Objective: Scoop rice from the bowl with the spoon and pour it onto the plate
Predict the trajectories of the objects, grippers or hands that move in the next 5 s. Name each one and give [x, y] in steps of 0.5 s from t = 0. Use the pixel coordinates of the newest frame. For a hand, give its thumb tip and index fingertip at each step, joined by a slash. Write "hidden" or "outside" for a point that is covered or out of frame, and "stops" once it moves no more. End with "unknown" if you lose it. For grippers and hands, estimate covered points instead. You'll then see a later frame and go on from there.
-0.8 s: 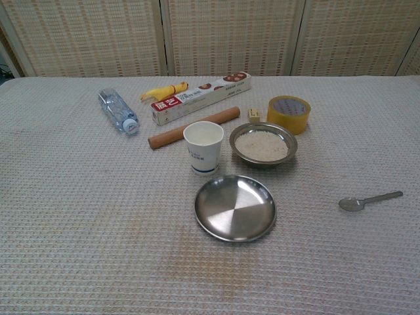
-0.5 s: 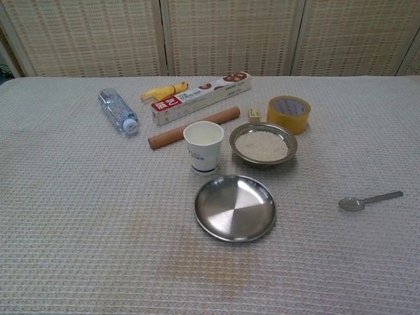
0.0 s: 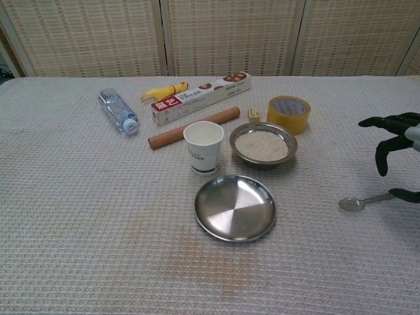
clear plastic spoon: [368, 200] [368, 200] [368, 201] [369, 201] [370, 200] [369, 195] [366, 189] [368, 172] [349, 132] [302, 112] [281, 132]
right robot hand: [389, 192]/[383, 175] [378, 199]/[373, 189] [373, 203]/[368, 197] [372, 204]/[368, 199] [372, 204]/[369, 198] [370, 199]/[368, 192] [367, 194]/[365, 186] [369, 177]/[368, 169] [352, 137]/[351, 129] [308, 114]/[305, 107] [288, 132]/[283, 127]

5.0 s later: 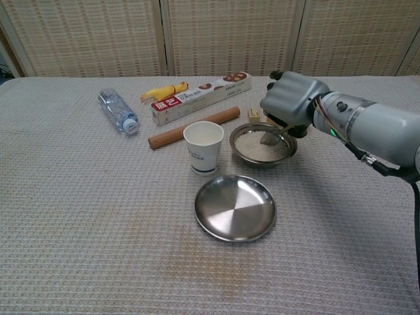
clear plastic spoon: [281, 132] [282, 137] [283, 140] [287, 134] [276, 122] [243, 112] [226, 109] [212, 111] [215, 108] [233, 135] [237, 181]
right robot hand: [288, 132]/[283, 127] [285, 139]/[282, 134] [282, 143]/[282, 138] [285, 136]/[285, 131] [275, 124]/[275, 119] [243, 115]/[243, 110] [230, 111]/[227, 105] [218, 111]/[214, 105] [221, 109]/[216, 103] [241, 136]/[235, 128] [244, 184]/[240, 175]

